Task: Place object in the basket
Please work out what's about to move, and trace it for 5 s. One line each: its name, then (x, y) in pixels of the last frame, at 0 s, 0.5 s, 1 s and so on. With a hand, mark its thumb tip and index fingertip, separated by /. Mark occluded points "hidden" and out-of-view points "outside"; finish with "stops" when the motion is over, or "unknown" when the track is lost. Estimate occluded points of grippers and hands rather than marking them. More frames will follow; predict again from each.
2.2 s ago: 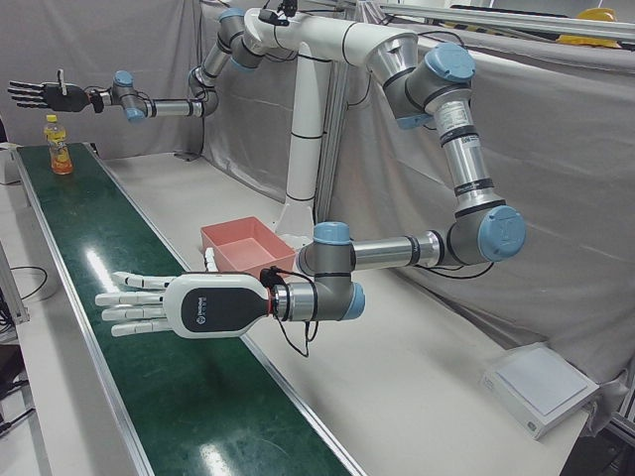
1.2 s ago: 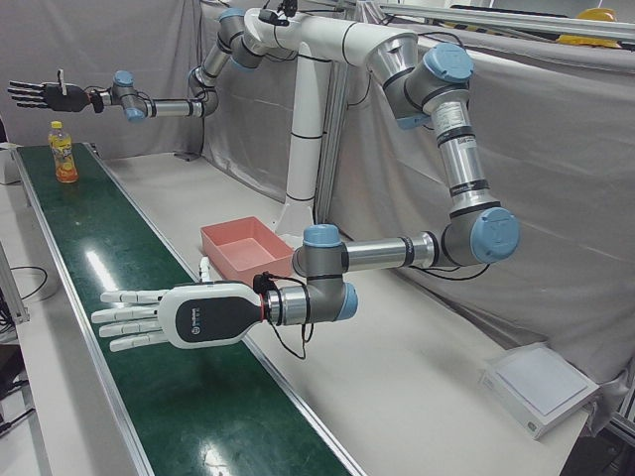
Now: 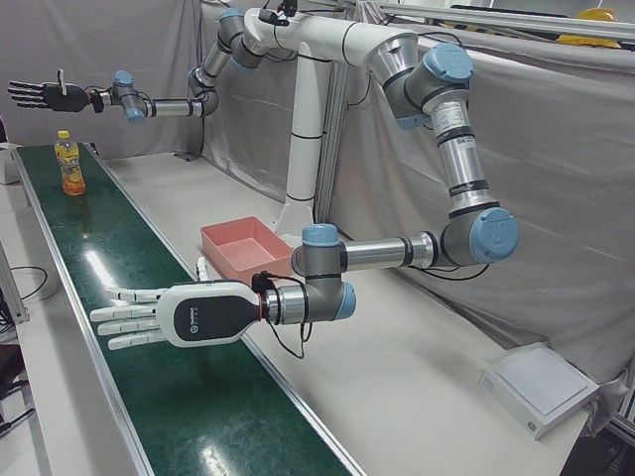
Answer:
orange drink bottle with yellow cap: (69, 165) (73, 169) (76, 173) (79, 178) (82, 183) (85, 188) (88, 194) (91, 199) (96, 205) (100, 212) (105, 219)
right robot hand: (201, 259)/(105, 292) (190, 259)/(92, 292) (179, 260)/(79, 293) (175, 256)/(73, 288) (172, 249)/(71, 277) (167, 241)/(71, 265) (163, 235)/(71, 256) (161, 234)/(70, 254) (160, 234)/(66, 256) (159, 235)/(61, 258) (158, 234)/(59, 258)

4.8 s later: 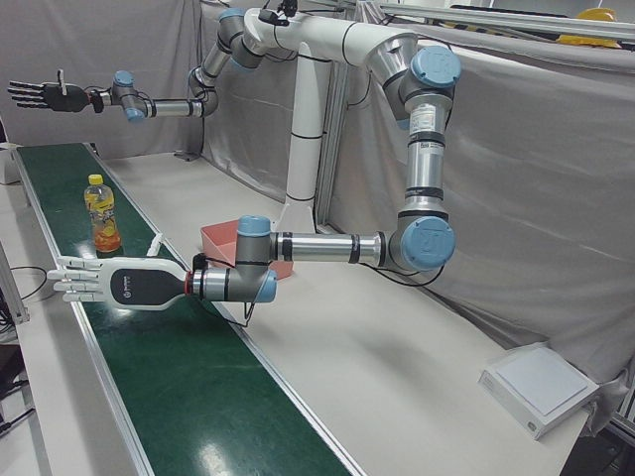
orange drink bottle with yellow cap: (102, 215) (107, 222) (111, 230) (116, 237) (122, 246) (122, 240) (128, 230) (158, 217) (187, 204) (211, 199) (232, 201)
right robot hand: (159, 235)/(59, 260) (157, 234)/(59, 256) (154, 231)/(60, 251) (152, 228)/(63, 246) (152, 225)/(67, 241) (145, 221)/(85, 229) (146, 214)/(111, 215) (174, 204)/(144, 204) (201, 193)/(177, 192) (224, 189)/(203, 187) (243, 188)/(219, 186)

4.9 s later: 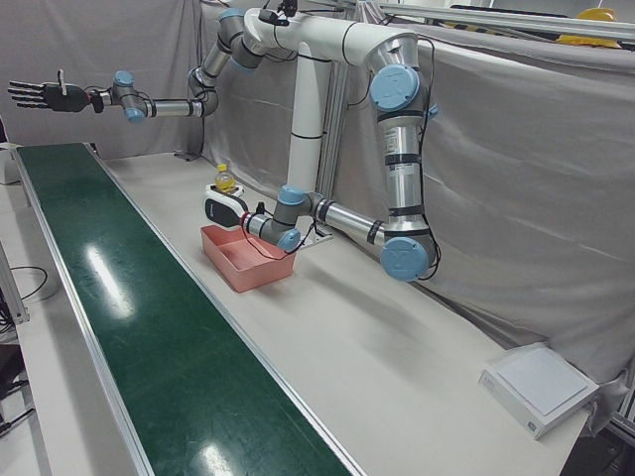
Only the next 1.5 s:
orange drink bottle with yellow cap: (228, 196) (242, 216) (257, 235) (264, 245)
right robot hand: (240, 187)/(220, 185) (253, 189)/(217, 187) (265, 191)/(214, 189) (272, 192)/(212, 189)

